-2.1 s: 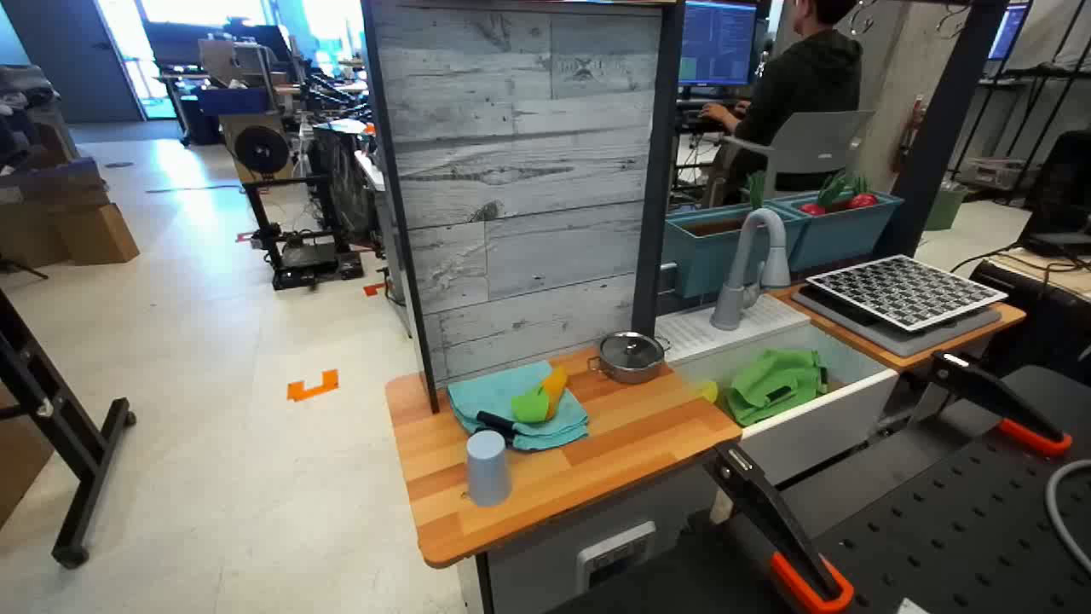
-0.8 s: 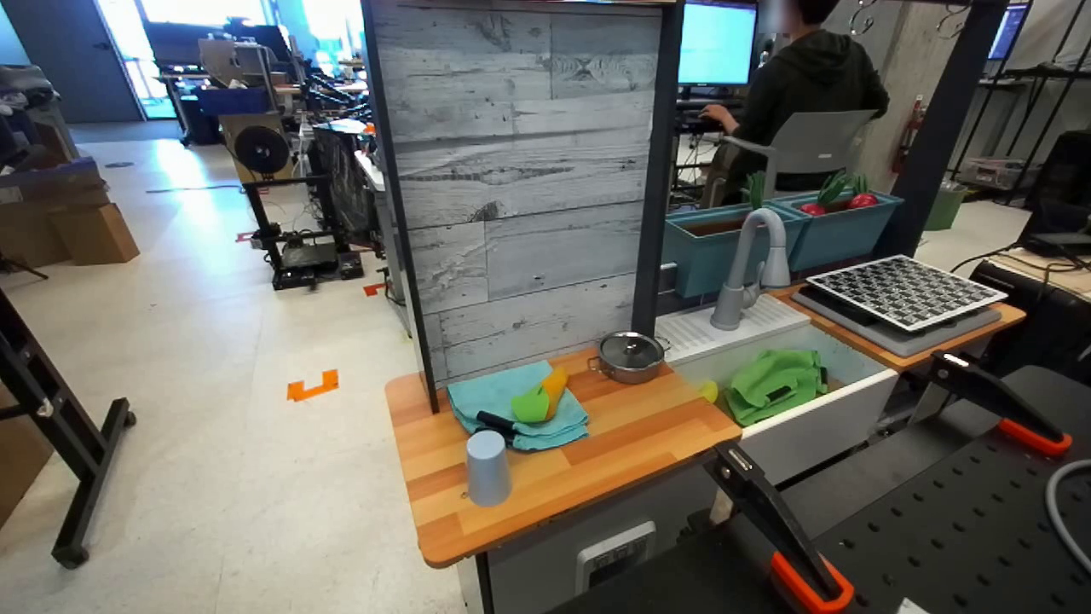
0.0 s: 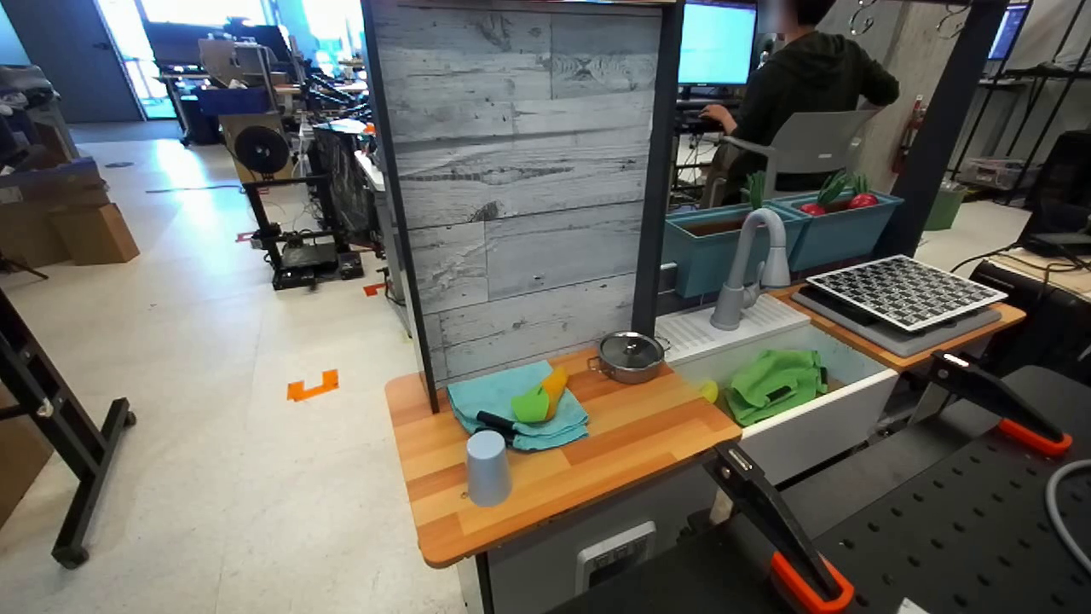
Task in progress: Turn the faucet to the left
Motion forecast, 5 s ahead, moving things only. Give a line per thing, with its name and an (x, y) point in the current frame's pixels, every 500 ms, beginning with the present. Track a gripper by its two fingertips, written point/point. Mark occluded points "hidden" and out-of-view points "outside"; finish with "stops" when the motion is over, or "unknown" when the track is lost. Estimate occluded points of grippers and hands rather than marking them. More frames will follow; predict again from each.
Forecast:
gripper: outside outside outside outside (986, 14)/(914, 1) (899, 138)/(832, 131) (869, 182)/(805, 175) (848, 207)/(786, 200) (830, 230)/(769, 223) (809, 243)/(764, 238) (786, 244)/(769, 243)

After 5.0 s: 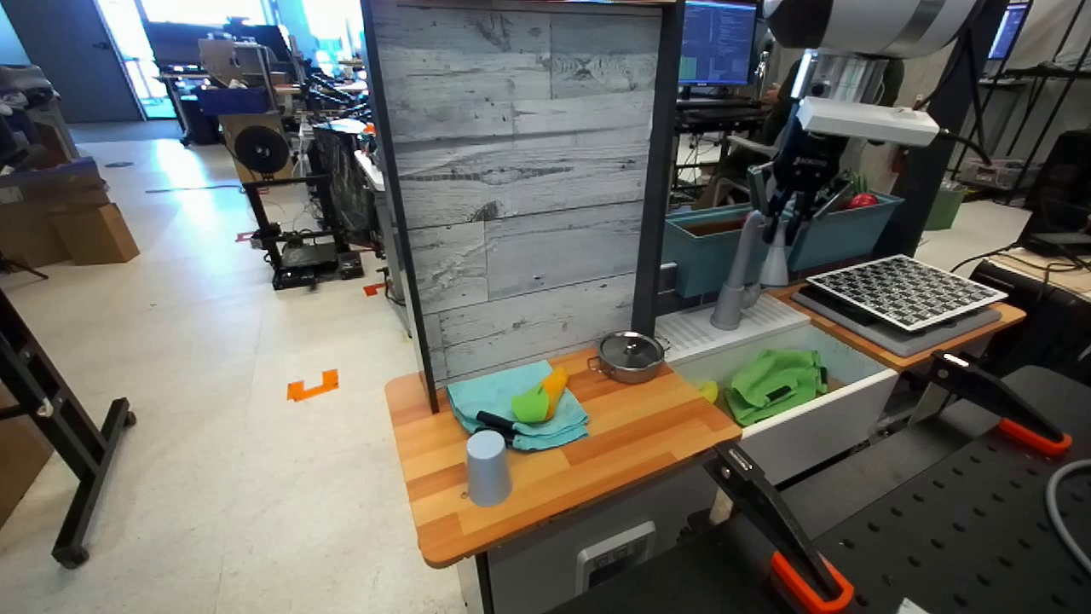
gripper: (786, 244)/(769, 243) (782, 246)/(765, 244) (779, 244)/(762, 243) (779, 244)/(738, 242) (777, 244)/(718, 243) (776, 244)/(729, 243) (773, 248)/(755, 247) (767, 248)/(748, 247) (750, 243)/(715, 238) (749, 243)/(689, 233) (748, 242)/(688, 232)

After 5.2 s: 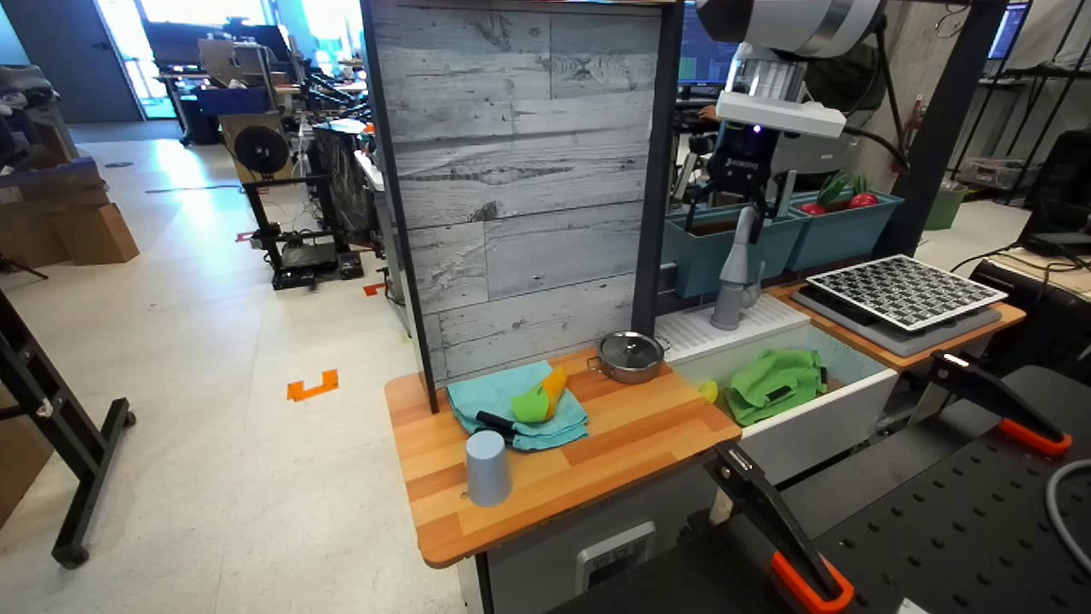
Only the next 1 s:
gripper: (751, 244)/(691, 234) (795, 230)/(730, 224) (848, 187)/(777, 187)

